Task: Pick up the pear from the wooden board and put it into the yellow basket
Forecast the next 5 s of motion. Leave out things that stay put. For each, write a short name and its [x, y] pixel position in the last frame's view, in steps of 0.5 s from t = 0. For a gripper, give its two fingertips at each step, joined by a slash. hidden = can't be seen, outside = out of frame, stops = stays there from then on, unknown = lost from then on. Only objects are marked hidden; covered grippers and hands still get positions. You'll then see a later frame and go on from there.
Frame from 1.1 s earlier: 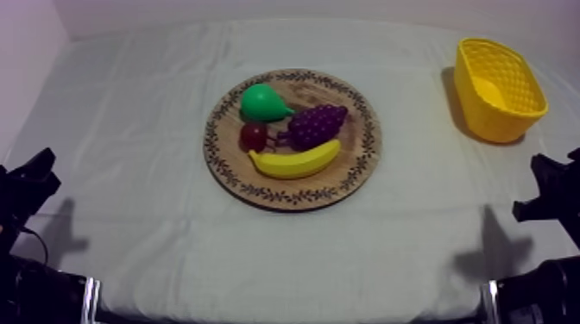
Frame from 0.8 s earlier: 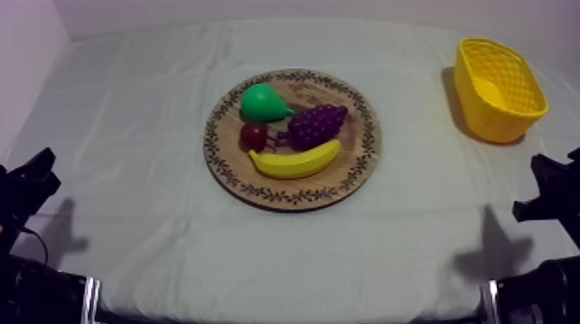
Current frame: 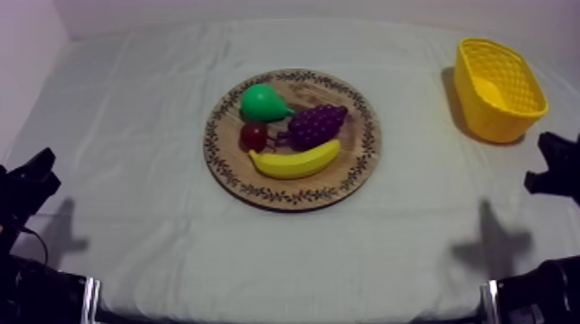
right gripper: [527, 182]/[542, 137] [554, 79]/[550, 47] outside outside outside outside [287, 73]/[289, 46] [277, 93]/[276, 66] [268, 112]/[264, 86] [262, 124]/[256, 98] outside

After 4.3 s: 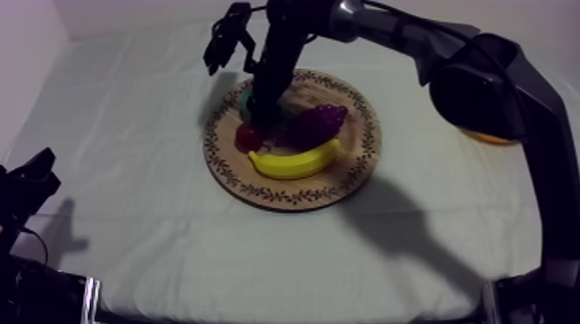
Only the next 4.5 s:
green pear: [262, 106] hidden hidden hidden [488, 1] [508, 47] [486, 88] [486, 96] [487, 102] [487, 103]
right gripper: [262, 124]/[256, 98] outside outside outside outside [495, 39]/[523, 44] [493, 43]/[534, 53] [525, 32]/[545, 24] [545, 24]/[551, 6] outside

